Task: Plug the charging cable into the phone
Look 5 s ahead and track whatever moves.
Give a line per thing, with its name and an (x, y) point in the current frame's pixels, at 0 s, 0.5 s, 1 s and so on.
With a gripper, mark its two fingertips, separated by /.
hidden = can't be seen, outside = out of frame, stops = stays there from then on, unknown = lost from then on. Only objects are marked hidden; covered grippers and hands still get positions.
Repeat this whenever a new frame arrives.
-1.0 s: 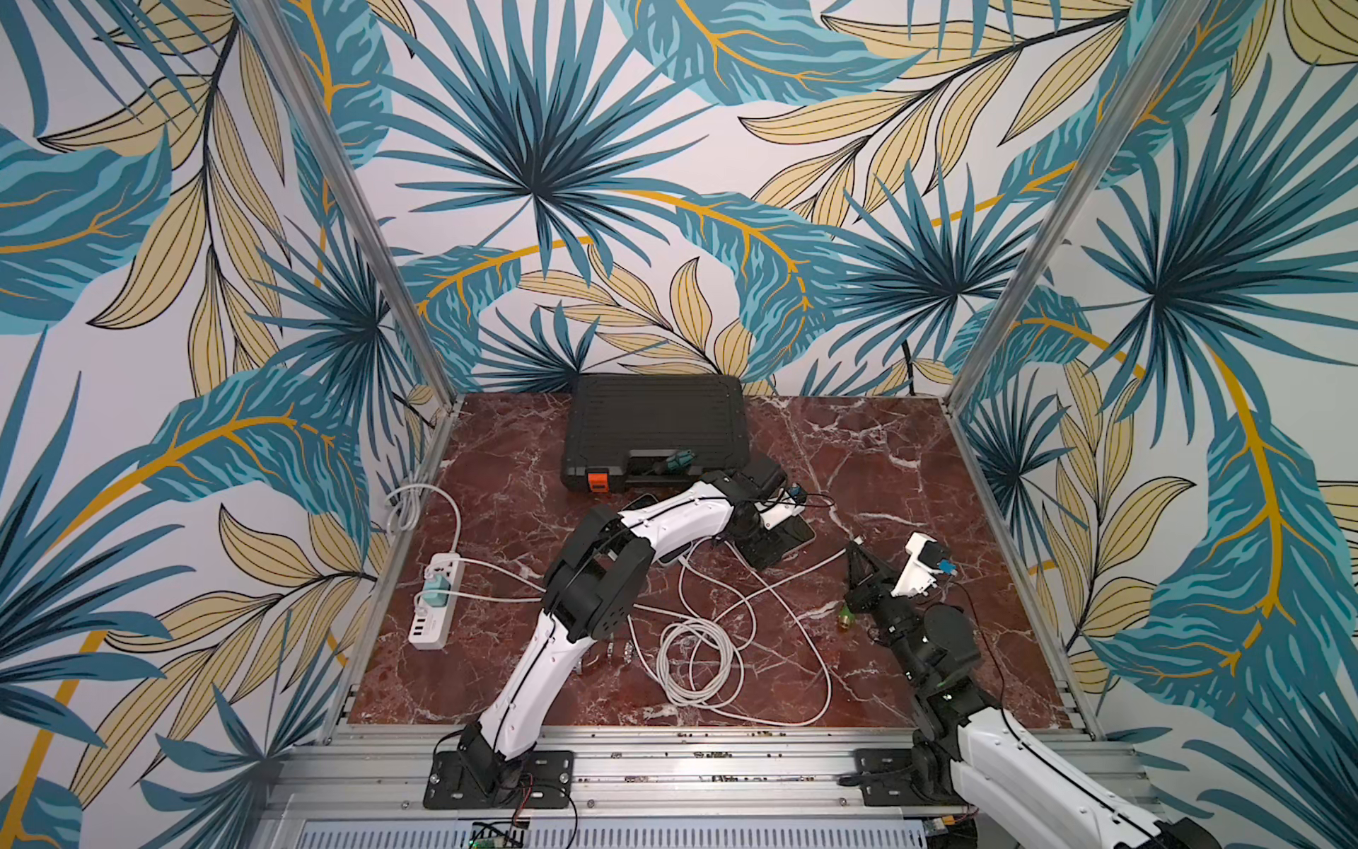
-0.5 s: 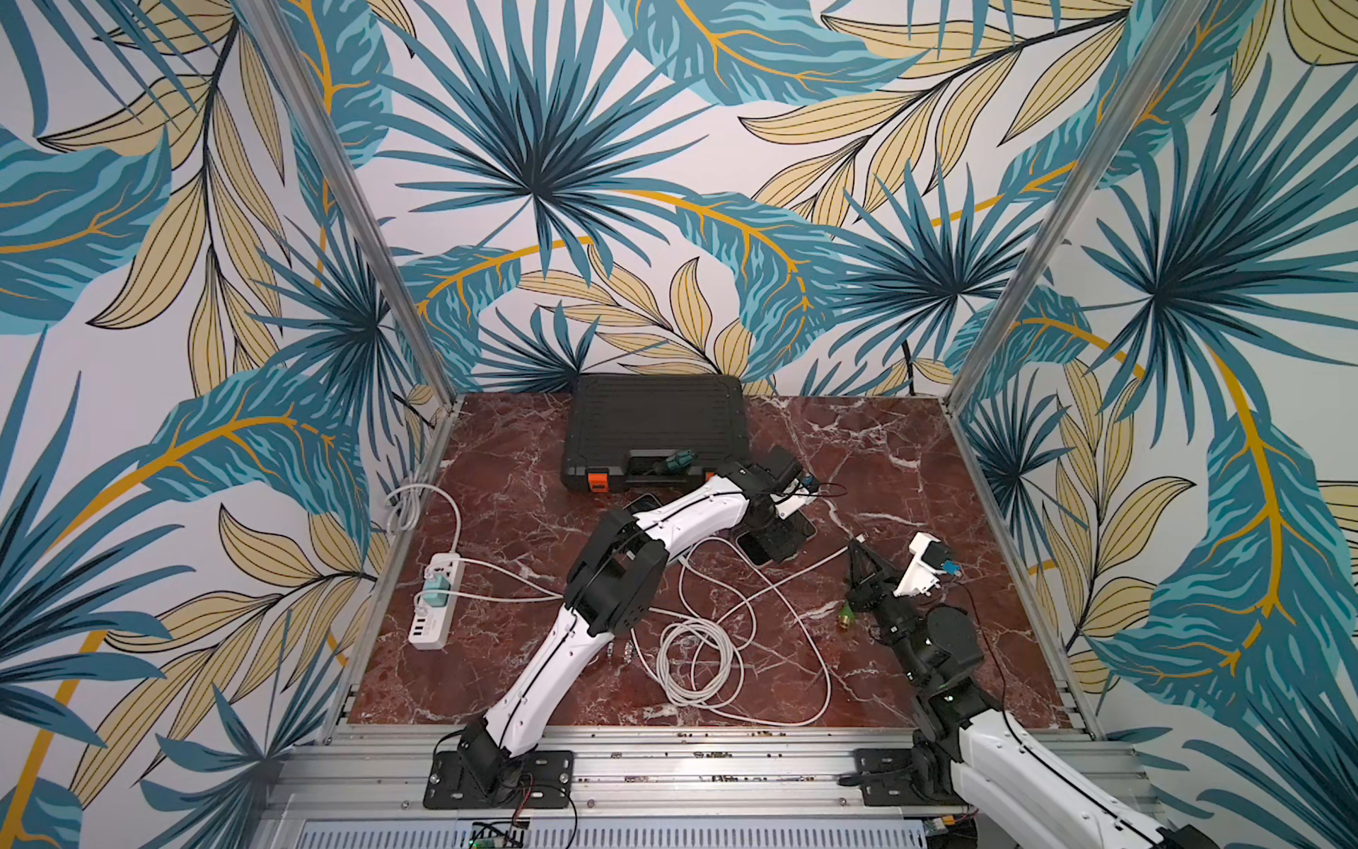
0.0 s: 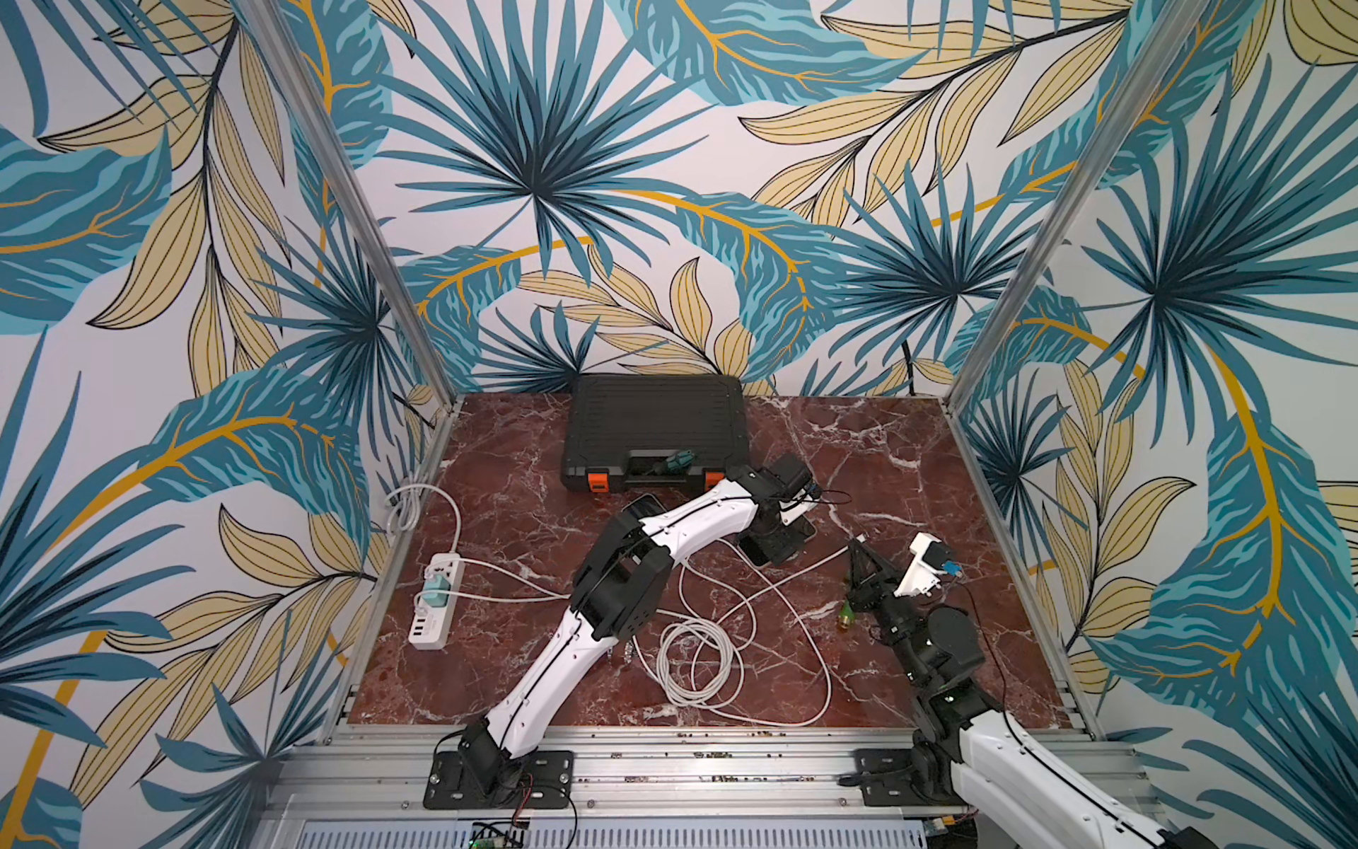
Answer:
black smartphone: (774, 541) (774, 501) (772, 399) (711, 385) (692, 386) (694, 388) (699, 397) (700, 408) (701, 420) (703, 432) (705, 442)
white charging cable: (738, 630) (741, 624) (747, 607) (748, 587) (745, 605) stops
left gripper: (777, 529)/(802, 518) (773, 490)/(799, 486) (760, 395)/(785, 405) (698, 383)/(726, 388) (677, 388)/(707, 388) (679, 391)/(709, 391) (684, 399)/(713, 399) (685, 410)/(715, 410) (686, 423)/(716, 423) (688, 434)/(718, 434) (690, 444)/(719, 444)
right gripper: (851, 541)/(857, 539) (847, 520)/(853, 517) (836, 467)/(842, 463) (791, 428)/(794, 422) (724, 501)/(724, 495) (709, 486)/(709, 480) (706, 484)/(706, 478) (704, 485)/(704, 479) (700, 492)/(700, 486) (701, 500)/(701, 494) (702, 507)/(702, 501)

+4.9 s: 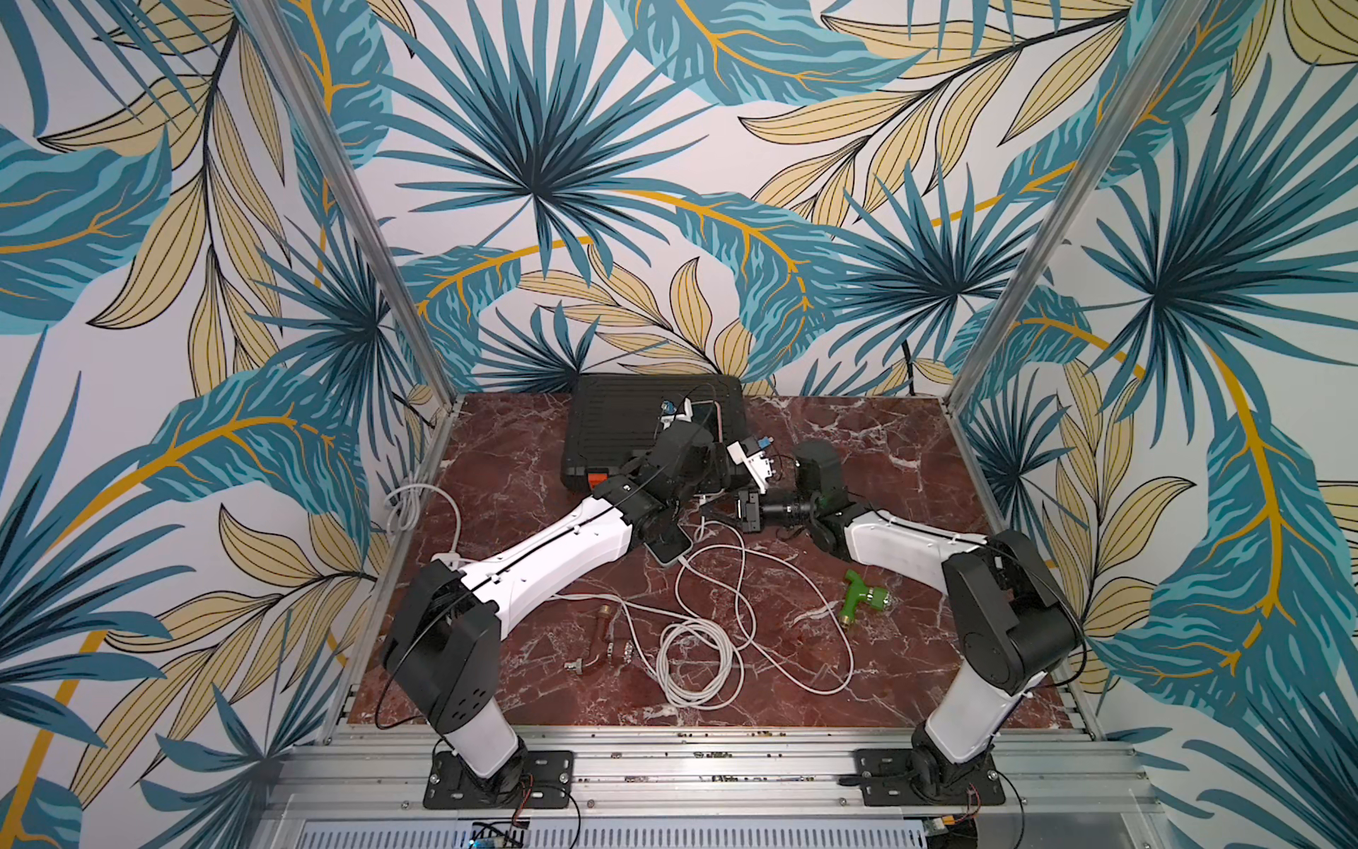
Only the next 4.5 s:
black smartphone: (705, 441) (705, 442) (705, 443) (705, 444) (707, 444) (709, 486) (728, 516) (745, 539) stops
left gripper: (690, 444)/(719, 444) (690, 445)/(719, 445) (690, 446)/(719, 446) (691, 446)/(720, 446) (692, 446)/(721, 446) (694, 482)/(726, 488) (713, 512)/(745, 520) (734, 526)/(766, 537) (730, 529)/(762, 539) (522, 533)/(607, 535)
right gripper: (702, 507)/(702, 501) (702, 508)/(702, 502) (702, 509)/(702, 503) (703, 508)/(703, 502) (705, 507)/(705, 501) (732, 509)/(736, 492) (796, 543)/(781, 516) (813, 543)/(800, 514) (815, 548)/(800, 518) (859, 548)/(874, 512)

